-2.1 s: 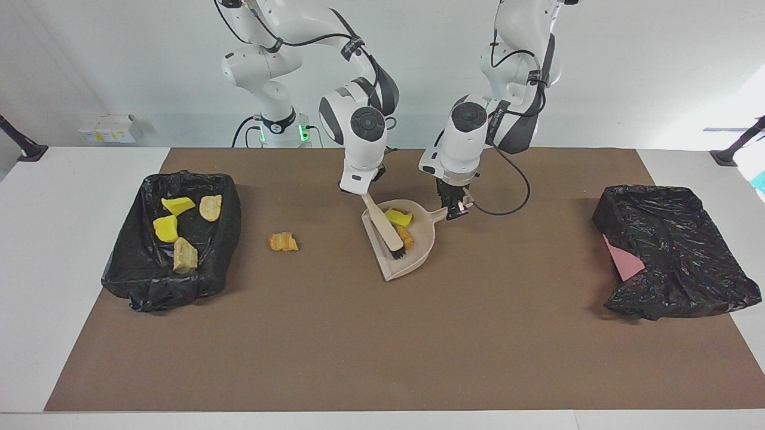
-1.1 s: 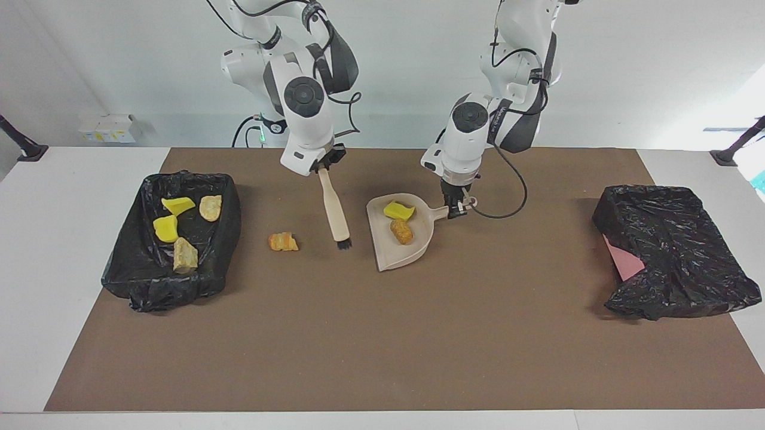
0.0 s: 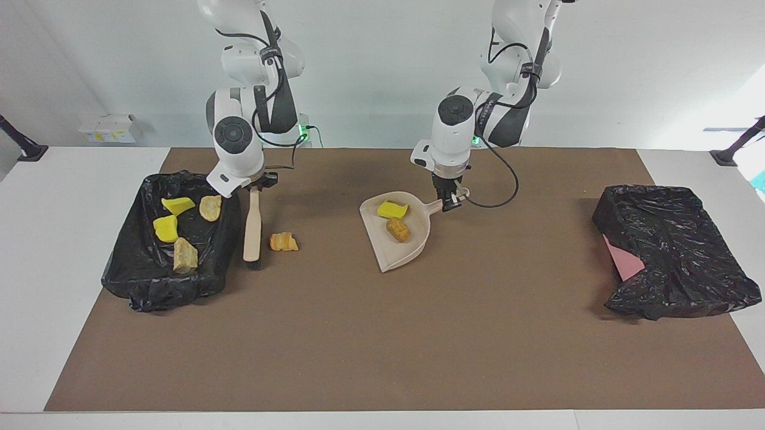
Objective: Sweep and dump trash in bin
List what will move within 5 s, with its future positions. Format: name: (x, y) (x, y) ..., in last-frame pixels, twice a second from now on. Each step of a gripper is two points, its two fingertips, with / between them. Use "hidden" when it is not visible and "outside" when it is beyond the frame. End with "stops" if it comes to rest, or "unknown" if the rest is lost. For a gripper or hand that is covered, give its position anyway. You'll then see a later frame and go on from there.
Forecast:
beige hand brush: (252, 227) (273, 226) (317, 222) (352, 212) (371, 204) (373, 197) (377, 186) (388, 174) (394, 171) stops
beige dustpan: (398, 228) (397, 227) (397, 227) (397, 227) (398, 230) (411, 239) (443, 239) (497, 234) (570, 220) (647, 204) (697, 210)
yellow sponge scrap: (392, 209) (391, 208) (392, 208) (394, 209) (401, 216) (413, 225) (444, 223) (496, 218) (567, 205) (642, 191) (690, 196)
brown bread nugget: (398, 229) (397, 228) (397, 228) (400, 229) (410, 235) (424, 244) (458, 245) (512, 243) (586, 230) (665, 214) (719, 217)
orange croissant piece: (283, 242) (295, 242) (336, 239) (371, 234) (391, 236) (401, 247) (432, 248) (485, 243) (558, 229) (634, 213) (682, 220)
robot's left gripper: (441, 203)/(445, 211) (440, 202)/(444, 210) (440, 203)/(444, 210) (440, 204)/(444, 212) (438, 209)/(442, 217) (457, 219)/(462, 227) (493, 217)/(498, 226) (549, 216)/(555, 226) (619, 211)/(625, 221) (708, 189)/(715, 198) outside
robot's right gripper: (251, 189)/(260, 189) (265, 190)/(274, 189) (316, 188)/(324, 187) (342, 179)/(350, 178) (359, 174)/(368, 172) (361, 166)/(370, 164) (366, 155)/(375, 154) (380, 143)/(388, 143) (389, 144)/(397, 144) stops

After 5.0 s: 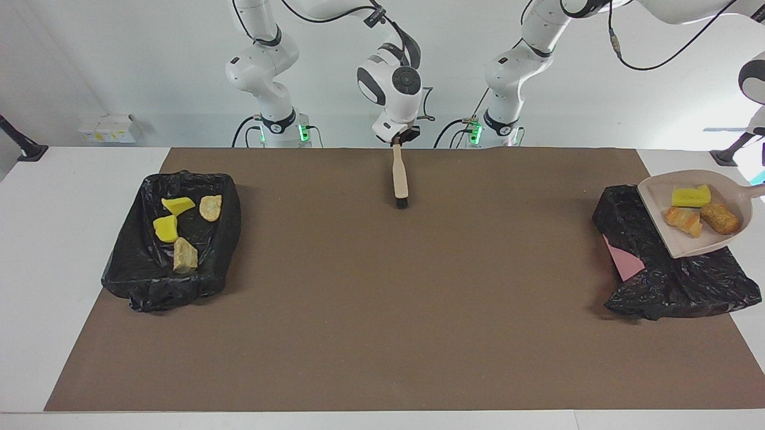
beige dustpan: (698, 210) (712, 220) (738, 209) (713, 212) (676, 219) (607, 235) (556, 244) (490, 250) (428, 273) (409, 282) (405, 283)
yellow sponge scrap: (691, 196) (689, 206) (673, 226) hidden hidden (675, 226) stops
brown bread nugget: (720, 217) (711, 232) (671, 253) stops
orange croissant piece: (683, 220) (679, 235) (648, 248) (647, 248) (647, 248) hidden (647, 248) stops
robot's left gripper: outside outside outside outside (723, 162)/(736, 169) (633, 179)/(646, 185) (558, 186)/(572, 188) (482, 190)/(495, 191) (415, 225)/(426, 226) (398, 235)/(411, 236) (415, 239)/(449, 239)
robot's right gripper: (392, 145)/(400, 145) (389, 151)/(402, 151) (389, 160)/(408, 161) (351, 164)/(382, 165) (284, 159)/(320, 161) (233, 152)/(271, 159) (207, 156)/(245, 165) (193, 155)/(230, 166) (183, 155)/(222, 164) stops

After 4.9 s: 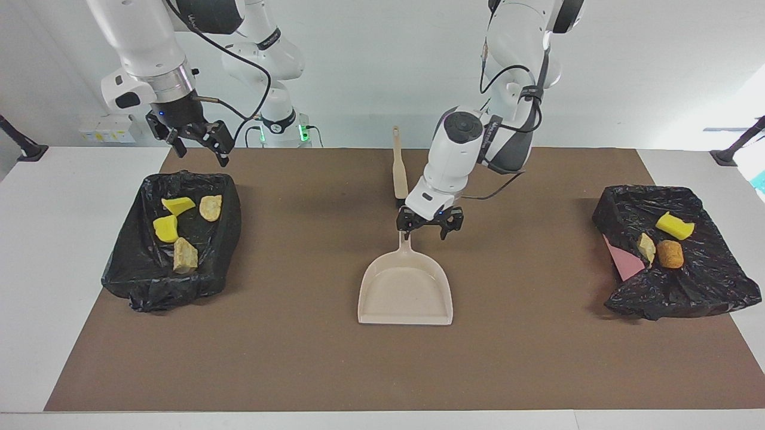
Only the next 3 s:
robot's left gripper: (408, 239)/(441, 238) (477, 241)/(512, 240) (538, 231)/(576, 232) (575, 205)/(615, 207) (587, 182)/(628, 183) (585, 157)/(626, 159) (582, 153)/(624, 155)

